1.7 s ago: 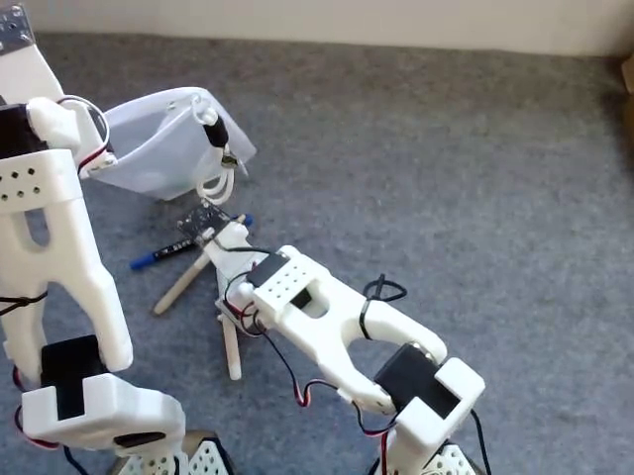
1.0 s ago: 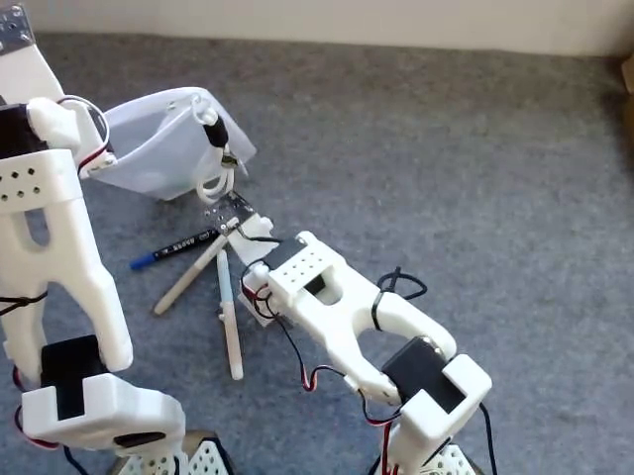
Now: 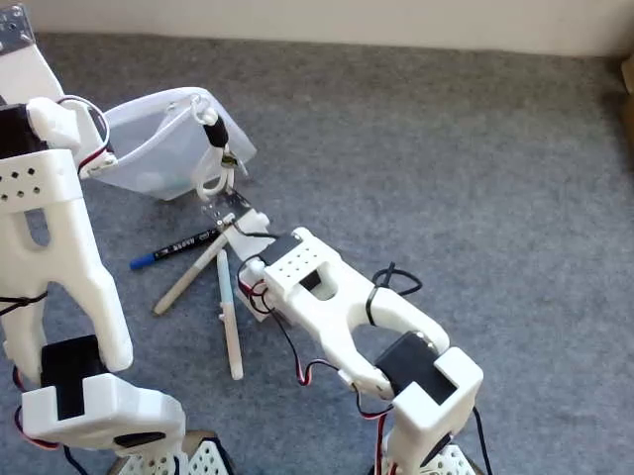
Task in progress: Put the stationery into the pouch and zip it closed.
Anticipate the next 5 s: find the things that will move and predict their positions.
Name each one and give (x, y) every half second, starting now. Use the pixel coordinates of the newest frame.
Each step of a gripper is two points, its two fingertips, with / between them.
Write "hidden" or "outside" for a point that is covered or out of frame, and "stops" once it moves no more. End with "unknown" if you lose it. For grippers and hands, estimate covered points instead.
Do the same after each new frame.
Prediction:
translucent white zip pouch: (170, 144) (170, 145) (169, 146) (169, 146) (171, 147) (174, 148) (181, 151) (190, 157) stops
lavender eraser: hidden hidden hidden hidden hidden (257, 252) (252, 244) (251, 232) (244, 190) (223, 156) (184, 126)
left gripper: (97, 166)/(104, 163) (97, 168)/(104, 165) (96, 170)/(103, 167) (96, 170)/(103, 167) (98, 170)/(105, 167) (102, 170)/(109, 167) (113, 172)/(120, 169) (128, 177)/(135, 174) (132, 179)/(139, 176) stops
right gripper: (260, 309)/(286, 287) (259, 307)/(281, 289) (259, 305)/(276, 291) (257, 303)/(273, 290) (253, 292)/(270, 279) (247, 268)/(267, 255) (238, 244)/(260, 232) (238, 231)/(260, 220) (229, 186)/(253, 172) (205, 154)/(232, 137) (166, 121)/(193, 106)

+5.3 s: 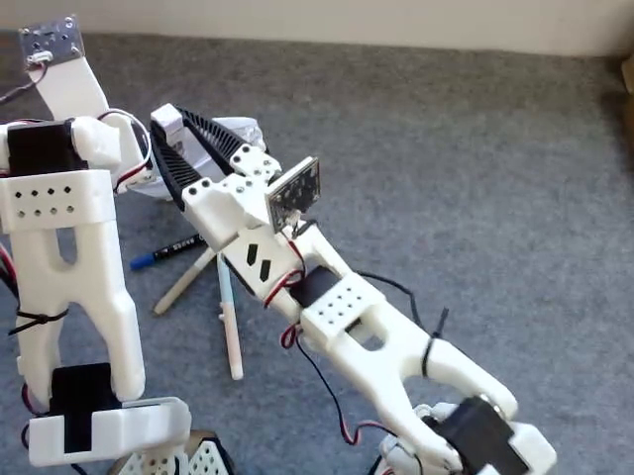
lavender eraser: (168, 127) (177, 137) hidden hidden hidden hidden hidden hidden hidden hidden hidden
pastel pink and blue pen: (229, 315) (229, 315) (229, 315) (229, 315) (229, 315) (229, 315) (229, 315) (229, 315) (235, 315) (241, 316) (249, 320)
right gripper: (152, 121)/(176, 107) (157, 129)/(179, 114) (160, 126)/(191, 101) (180, 132)/(217, 104) (226, 150)/(265, 130) (259, 192)/(297, 181) (218, 295)/(252, 277) (214, 302)/(250, 288) (219, 302)/(254, 288) (225, 303)/(259, 289) (230, 304)/(261, 291)

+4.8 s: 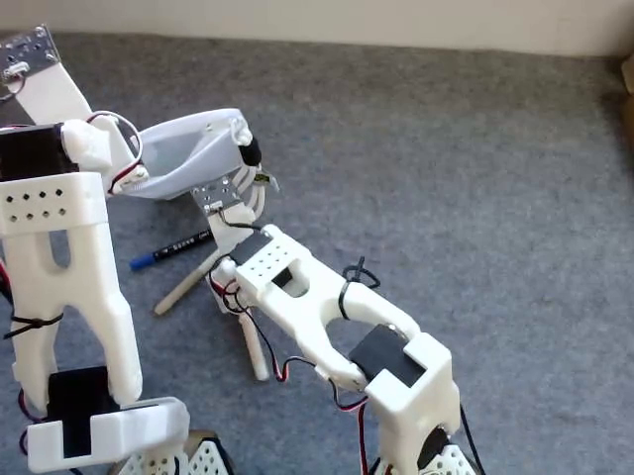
pastel pink and blue pen: (245, 317) (256, 325) (267, 334) (274, 337) (276, 338) (267, 321) (254, 298) (249, 277) (254, 252) (253, 213) (274, 175)
right gripper: (228, 303)/(262, 289) (234, 307)/(259, 294) (239, 310)/(257, 299) (247, 308)/(261, 299) (247, 304)/(262, 295) (240, 291)/(256, 282) (231, 275)/(248, 266) (230, 254)/(249, 246) (239, 232)/(261, 224) (241, 195)/(267, 187) (265, 165)/(289, 150)

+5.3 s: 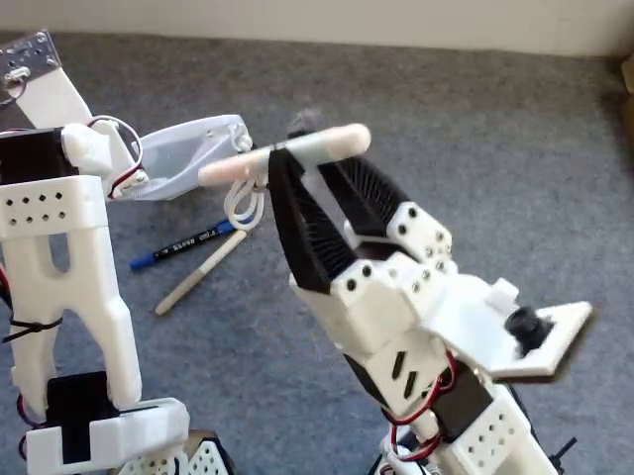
translucent white zip pouch: (183, 158) (183, 158) (183, 158) (183, 157) (180, 157) (178, 157) (174, 157) (156, 156) (138, 154) (120, 156) (118, 157)
pastel pink and blue pen: (285, 155) (224, 102) (199, 118) (174, 134) hidden hidden hidden hidden hidden hidden hidden
left gripper: (125, 184)/(132, 181) (125, 184)/(132, 181) (125, 184)/(132, 181) (125, 184)/(132, 181) (118, 186)/(125, 183) (115, 186)/(122, 184) (115, 185)/(122, 182) (100, 185)/(106, 182) (84, 185)/(91, 181) (69, 189)/(76, 185) (66, 190)/(73, 186)
right gripper: (278, 149)/(300, 130) (208, 95)/(234, 76) (179, 109)/(203, 92) (151, 124)/(171, 108) (139, 136)/(162, 107) (148, 135)/(176, 99) (197, 118)/(232, 90) (241, 154)/(277, 139) (285, 190)/(322, 189) (252, 230)/(285, 230) (230, 241)/(263, 242)

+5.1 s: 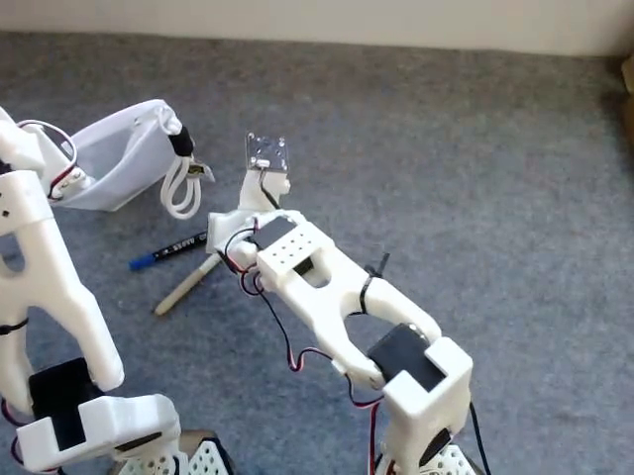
beige pen: (203, 269) (203, 269) (204, 270) (233, 276) (263, 284) (271, 276) (274, 291) (274, 287) (272, 281) (261, 267) (250, 252)
right gripper: (224, 244)/(257, 245) (218, 244)/(250, 248) (222, 244)/(247, 248) (242, 242)/(258, 245) (255, 236)/(268, 236) (257, 226)/(270, 224) (255, 236)/(268, 233) (252, 230)/(267, 227) (250, 224)/(265, 220) (245, 215)/(260, 211) (241, 207)/(256, 203)

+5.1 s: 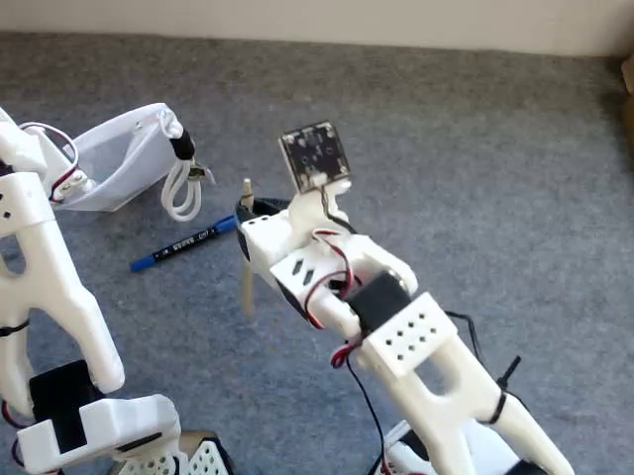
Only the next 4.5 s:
beige pen: (248, 249) (233, 208) (218, 148) (212, 111) (177, 100) (152, 129) (126, 158) (113, 173) (112, 177) (123, 169)
right gripper: (240, 205)/(255, 201) (234, 169)/(253, 163) (234, 126)/(259, 116) (235, 95)/(264, 83) (189, 77)/(212, 68) (146, 117)/(166, 104) (104, 156)/(119, 140) (84, 184)/(100, 157) (80, 201)/(99, 161) (80, 203)/(101, 157)

